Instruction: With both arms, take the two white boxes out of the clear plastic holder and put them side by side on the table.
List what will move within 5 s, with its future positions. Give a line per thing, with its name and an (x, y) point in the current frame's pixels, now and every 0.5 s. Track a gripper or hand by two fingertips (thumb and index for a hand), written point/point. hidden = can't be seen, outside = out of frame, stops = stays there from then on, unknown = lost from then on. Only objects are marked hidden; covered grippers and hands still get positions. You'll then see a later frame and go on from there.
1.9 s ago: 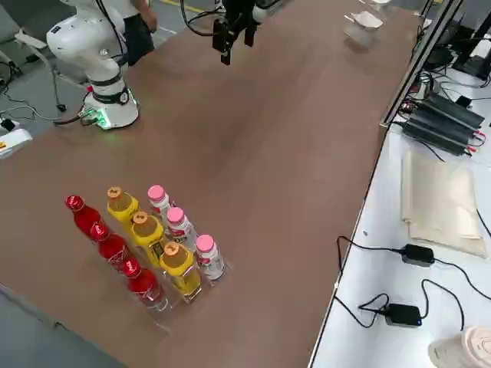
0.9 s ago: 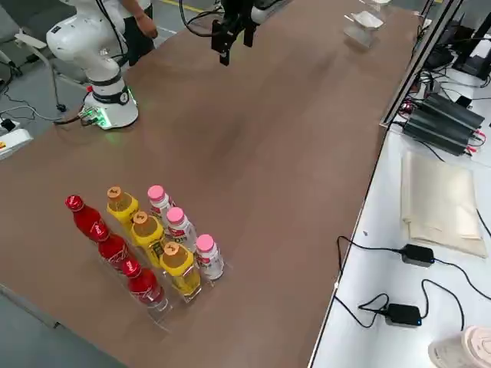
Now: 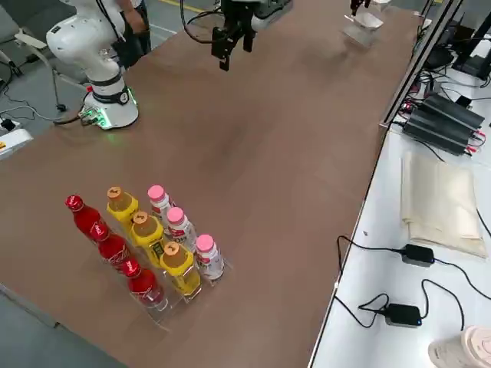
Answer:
white box: (367, 21) (367, 21) (368, 21) (365, 24) (360, 27) (337, 41) (309, 58) (282, 75) (272, 90) (270, 94) (270, 94)
human hand: (146, 28)/(141, 33) (151, 25)/(147, 30) (157, 22)/(153, 27) (156, 24)/(152, 29) (151, 29)/(147, 35) (109, 38)/(105, 44) (59, 49)/(55, 54) (9, 60)/(4, 64) (12, 87)/(10, 96) (16, 87)/(9, 96) (18, 88)/(11, 99)
robot's left gripper: (354, 13)/(366, 6) (349, 26)/(361, 20) (355, 25)/(359, 22) (358, 20)/(358, 20) (348, 23)/(348, 22) (325, 30)/(325, 30) (290, 52)/(290, 52) (272, 72)/(272, 72) (263, 88)/(263, 88) (264, 87)/(268, 84) (288, 55)/(296, 46)
robot's right gripper: (225, 68)/(246, 51) (232, 90)/(251, 73) (231, 100)/(249, 83) (233, 106)/(251, 88) (235, 113)/(252, 96) (240, 120)/(257, 102) (243, 121)/(259, 103) stops

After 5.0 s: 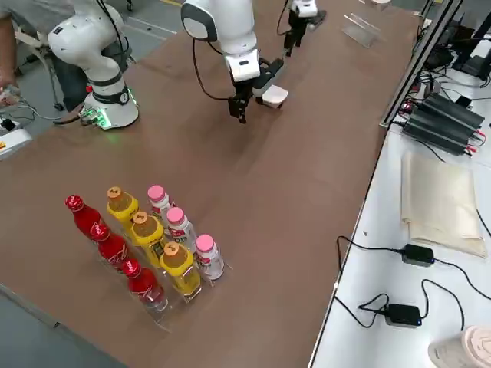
white box: (270, 94) (270, 94) (270, 94) (270, 94) (270, 94) (270, 94) (270, 94) (271, 94) (272, 93) (274, 92) (282, 92)
white box: (379, 2) (379, 2) (379, 2) (379, 2) (379, 2) (379, 2) (379, 2) (377, 2) (372, 3) (367, 4) (357, 12)
human hand: (18, 88)/(11, 99) outside outside outside outside outside outside (51, 30)/(48, 37) (59, 21)/(58, 28) (68, 11)/(69, 18) (71, 7)/(73, 14)
robot's left gripper: (288, 55)/(296, 46) (328, 26)/(337, 16) (344, 4)/outside outside outside (358, 1)/outside outside outside outside (355, 3)/(355, 2) (339, 13)/(339, 13)
robot's right gripper: (244, 121)/(259, 103) (244, 121)/(259, 103) (245, 123)/(259, 105) (245, 122)/(260, 105) (245, 121)/(260, 104) (257, 97)/(270, 81) (255, 94)/(268, 80) (257, 99)/(270, 85) (259, 105)/(271, 93) (264, 102)/(269, 97) (269, 98)/(269, 98)

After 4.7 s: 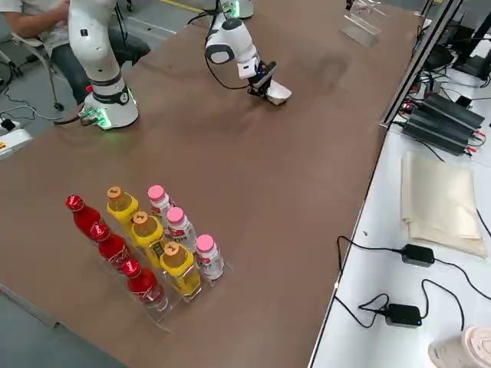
white box: (275, 92) (287, 92) (300, 91) (312, 91) (319, 106) (326, 121) (328, 130) (329, 137) stops
white box: (364, 5) (351, 17) (338, 29) (325, 41) hidden hidden hidden (285, 86) stops
robot's left gripper: (348, 7)/(348, 7) (335, 16)/(335, 16) (324, 21)/(325, 21) (313, 36)/(313, 36) (288, 60)/(289, 60) (275, 77)/(276, 77) (275, 80)/(280, 77) (305, 66)/(312, 58) (347, 25)/(348, 15) outside outside
robot's right gripper: (266, 98)/(267, 97) (271, 100)/(271, 99) (286, 94)/(287, 93) (297, 94)/(297, 93) (309, 107)/(310, 107) (313, 121)/(314, 121) (317, 124)/(318, 124) (318, 133)/(318, 133) (319, 138)/(320, 138) (319, 139)/(319, 139) (318, 135)/(319, 135)

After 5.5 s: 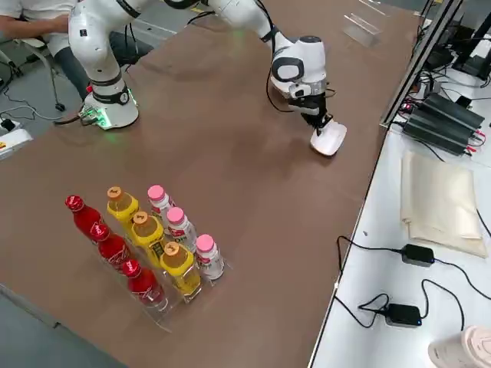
robot's right gripper: (318, 133)/(319, 133) (318, 134)/(320, 134) (317, 133)/(322, 134) (312, 122)/(320, 123) (298, 101)/(315, 100) (294, 94)/(310, 87) (283, 89)/(297, 81) (273, 90)/(286, 81) (275, 89)/(286, 81) (275, 91)/(285, 85) (278, 94)/(282, 91)

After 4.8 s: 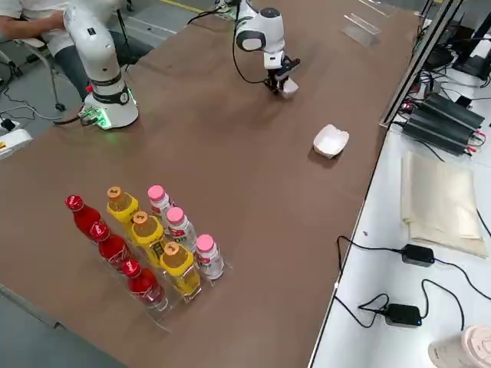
white box: (285, 86) (286, 87) (293, 86) (305, 90) (304, 116) (303, 142) (308, 156) (315, 160) (315, 161) (314, 165) (311, 171)
robot's right gripper: (276, 94)/(282, 90) (280, 91)/(280, 91) (284, 89)/(285, 89) (296, 91)/(296, 91) (291, 116)/(292, 116) (285, 147)/(285, 147) (300, 152)/(301, 152) (305, 160)/(306, 160) (305, 160)/(306, 160) (303, 161)/(304, 162) (302, 162)/(304, 162)

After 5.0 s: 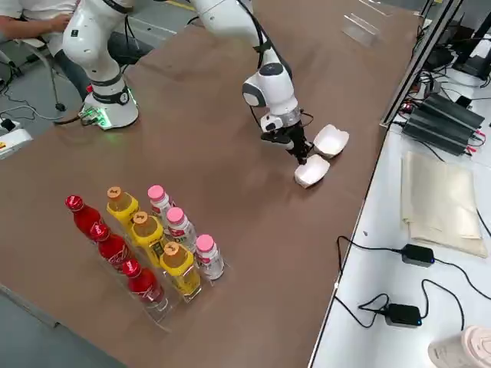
human hand: (69, 15)/(73, 22) (69, 17)/(73, 24) outside outside outside outside outside (116, 47)/(112, 52) outside outside outside
robot's right gripper: (302, 162)/(304, 162) (301, 161)/(305, 162) (298, 160)/(304, 162) (298, 153)/(306, 155) (295, 135)/(310, 137) (290, 124)/(314, 120) (282, 118)/(301, 103) (274, 93)/(291, 76) (256, 64)/(274, 47) (232, 56)/(252, 38) (222, 61)/(241, 44)

